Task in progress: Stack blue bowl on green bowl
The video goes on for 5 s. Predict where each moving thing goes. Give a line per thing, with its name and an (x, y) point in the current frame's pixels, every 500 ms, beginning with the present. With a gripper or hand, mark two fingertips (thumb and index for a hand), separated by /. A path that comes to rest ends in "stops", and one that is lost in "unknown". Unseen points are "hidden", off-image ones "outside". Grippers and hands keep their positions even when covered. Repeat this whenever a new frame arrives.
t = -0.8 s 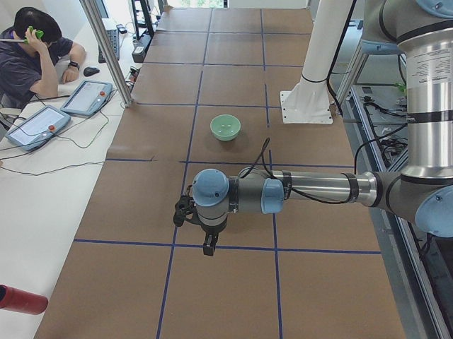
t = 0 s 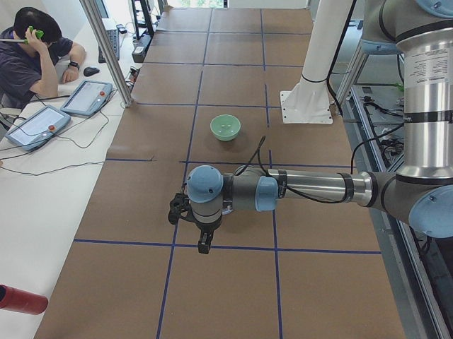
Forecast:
blue bowl: (219, 202) (219, 202) (219, 202) (219, 202) (219, 202) (219, 202) (218, 190) (216, 169) (214, 148) (213, 132) (214, 117)
robot gripper: (203, 253)/(206, 244) (206, 246)/(209, 237) (209, 239)/(212, 229) (213, 232)/(215, 222) (216, 228)/(218, 216) (218, 223)/(219, 215) (218, 208)/(218, 202) (218, 185)/(218, 181) (217, 163)/(217, 159) (220, 144)/(219, 141) (224, 128)/(222, 125)
human hand on the left: (35, 30)/(30, 28) (34, 31)/(29, 28) (34, 31)/(29, 28) (32, 32)/(28, 29) (28, 34)/(24, 31) stops

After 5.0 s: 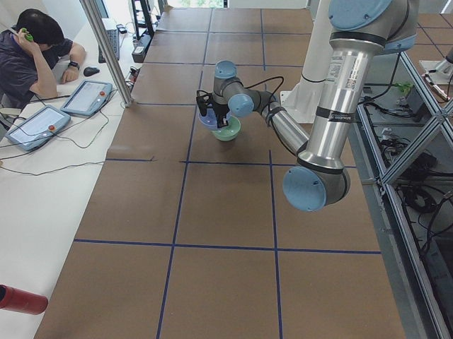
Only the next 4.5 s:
blue bowl: (214, 117) (217, 119) (221, 121) (224, 123) stops
robot gripper: (224, 128)/(222, 125) (227, 130)/(225, 127) (230, 132)/(228, 130) (233, 134)/(230, 131) (234, 136)/(229, 131) (233, 143)/(228, 136) (226, 186)/(224, 177) (218, 228)/(219, 219) (214, 254)/(217, 244) (215, 257)/(218, 248)
human hand on the left: (26, 33)/(23, 29) (28, 33)/(24, 29) (30, 33)/(26, 28) (33, 33)/(29, 29) (37, 34)/(34, 30) (41, 35)/(38, 30) (41, 35)/(38, 30) (41, 35)/(38, 30) (43, 35)/(39, 30) (47, 37)/(43, 32)

